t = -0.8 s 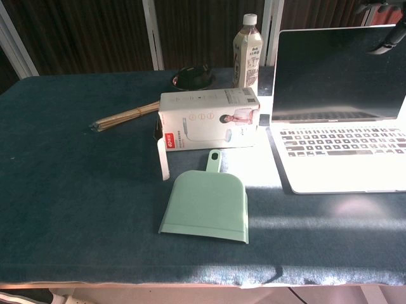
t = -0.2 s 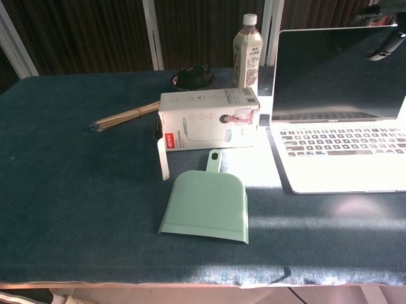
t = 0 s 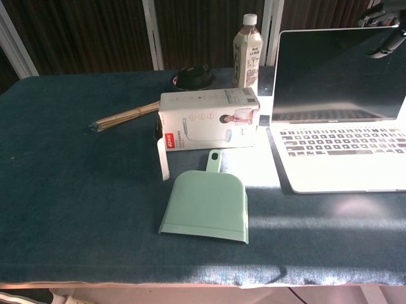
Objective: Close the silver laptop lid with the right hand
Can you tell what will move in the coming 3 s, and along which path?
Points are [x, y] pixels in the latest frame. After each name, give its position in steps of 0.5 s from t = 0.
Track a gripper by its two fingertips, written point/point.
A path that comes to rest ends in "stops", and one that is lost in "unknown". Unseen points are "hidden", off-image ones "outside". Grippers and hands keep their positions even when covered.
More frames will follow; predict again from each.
silver laptop: [343, 110] [344, 114] [347, 135] [350, 152] [350, 156] [350, 165] [350, 167]
black robot gripper: [370, 56]/[358, 25] [377, 63]/[366, 32] [389, 89]/[375, 67] [398, 116]/[382, 101] [393, 147]/[382, 134] [389, 172]/[380, 161] [384, 171]/[379, 164]

